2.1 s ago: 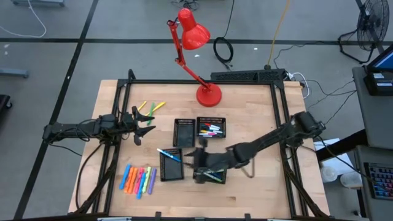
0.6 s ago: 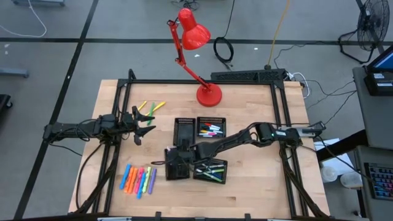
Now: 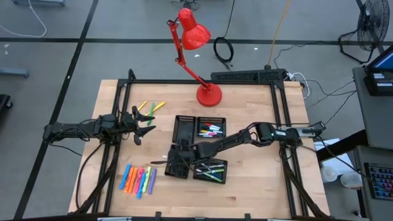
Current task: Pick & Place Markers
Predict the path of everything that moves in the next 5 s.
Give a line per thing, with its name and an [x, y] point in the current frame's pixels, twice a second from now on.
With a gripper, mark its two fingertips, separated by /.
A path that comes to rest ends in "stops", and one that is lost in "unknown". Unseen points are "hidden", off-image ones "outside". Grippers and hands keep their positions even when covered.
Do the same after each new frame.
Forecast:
blue and white pen: [178, 157] [193, 169] [200, 171] [205, 171] [209, 171] stops
robot's right gripper: [172, 157]/[172, 157] [184, 169]/[184, 168] [207, 175]/[207, 173] [209, 176]/[210, 173] [230, 161]/[230, 157] [233, 137]/[233, 134] [244, 120]/[244, 117] [245, 121]/[245, 118] [246, 128]/[245, 124] stops

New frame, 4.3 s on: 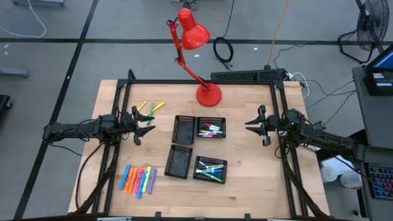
yellow pen: [138, 109] [138, 109] [138, 109] [138, 109] [138, 109] [138, 109] [139, 109] [146, 108] [158, 109] [171, 110] [177, 118]
robot's left gripper: [155, 118]/[156, 126] [153, 115]/[153, 122] [150, 107]/[152, 111] [140, 107]/[147, 108] [131, 109]/[138, 110] [134, 111]/[141, 113] [135, 114]/[141, 116] [139, 115]/[140, 115] [142, 108]/[143, 108] [167, 112]/[168, 112] [184, 125]/[184, 125]

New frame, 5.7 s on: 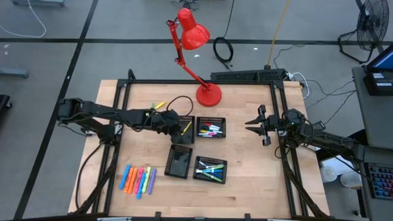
robot's left gripper: [182, 127]/[185, 131] [157, 111]/[161, 114] [145, 108]/[152, 111] [148, 106]/[157, 109] [146, 113]/[154, 115] [151, 109]/[157, 111] [147, 104]/[154, 106] [150, 102]/[157, 104] [152, 103]/[159, 105] [152, 104]/[158, 106] [155, 106]/[155, 106]

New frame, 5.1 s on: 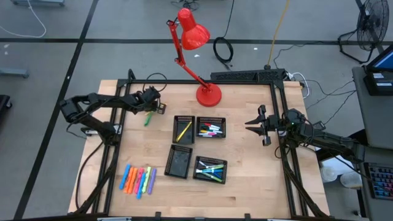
green pen: [150, 115] [159, 112] [168, 112] hidden [189, 128] stops
yellow pen: [155, 110] [156, 109] hidden [156, 109] [156, 109] [156, 109] [156, 109] [156, 109] [157, 109] [158, 110] [165, 109]
robot's left gripper: [155, 106]/[156, 106] [166, 98]/[166, 98] [187, 104]/[187, 105] [195, 113]/[195, 114] [195, 112]/[197, 116] [180, 102]/[185, 107] [154, 103]/[162, 106] [154, 106]/[162, 110] [157, 109]/[162, 112] [161, 111]/[161, 111] [167, 107]/[167, 107]

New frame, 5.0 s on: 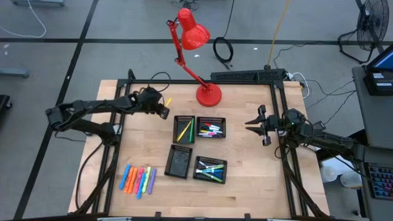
yellow pen: [165, 109] [175, 116] [181, 121] [183, 124] [183, 130] stops
robot's left gripper: [167, 107]/[167, 107] [179, 116]/[179, 116] [182, 122]/[182, 122] [185, 124]/[187, 127] [185, 140]/[186, 142] [178, 178]/[176, 181] [170, 189]/[171, 193] [157, 191]/[157, 191] [153, 186]/[157, 187] [151, 180]/[157, 181] [150, 177]/[156, 178]

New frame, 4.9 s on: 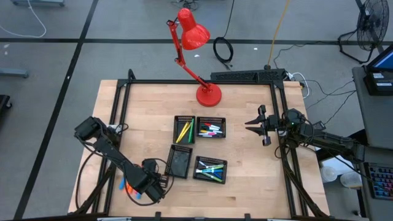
purple highlighter: hidden hidden hidden hidden [170, 160] [176, 162] stops
robot's left gripper: [150, 177]/[156, 178] [152, 180]/[158, 181] [156, 179]/[158, 179] [155, 177]/[157, 178] [167, 165]/[169, 165] [174, 154]/[177, 155] [165, 165]/[168, 166] [132, 174]/[136, 174] [121, 172]/[129, 173] [118, 175]/[124, 176] [121, 176]/[126, 176]

